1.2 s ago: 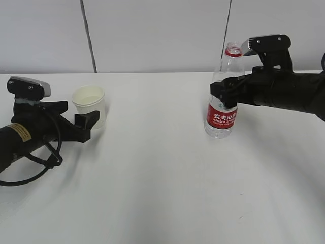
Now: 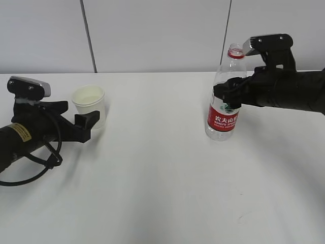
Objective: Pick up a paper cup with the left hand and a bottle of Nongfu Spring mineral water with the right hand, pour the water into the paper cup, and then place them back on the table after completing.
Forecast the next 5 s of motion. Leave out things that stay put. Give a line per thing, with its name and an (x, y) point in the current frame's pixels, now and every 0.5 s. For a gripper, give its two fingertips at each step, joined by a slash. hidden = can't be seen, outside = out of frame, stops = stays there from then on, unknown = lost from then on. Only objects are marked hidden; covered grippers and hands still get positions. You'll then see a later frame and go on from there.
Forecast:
robot's left gripper: (73, 108)/(95, 114) (73, 108)/(95, 114) (73, 108)/(94, 114) (72, 103)/(94, 110) (61, 95)/(84, 102) (20, 93)/(48, 99) outside/(19, 121) outside/(3, 151) outside outside outside
robot's right gripper: (219, 90)/(238, 85) (216, 87)/(240, 80) (223, 74)/(247, 68) (232, 60)/(257, 55) (241, 51)/(268, 45) (249, 45)/(277, 37) (286, 62)/(319, 60) (300, 129)/outside (315, 132)/outside (324, 125)/outside outside

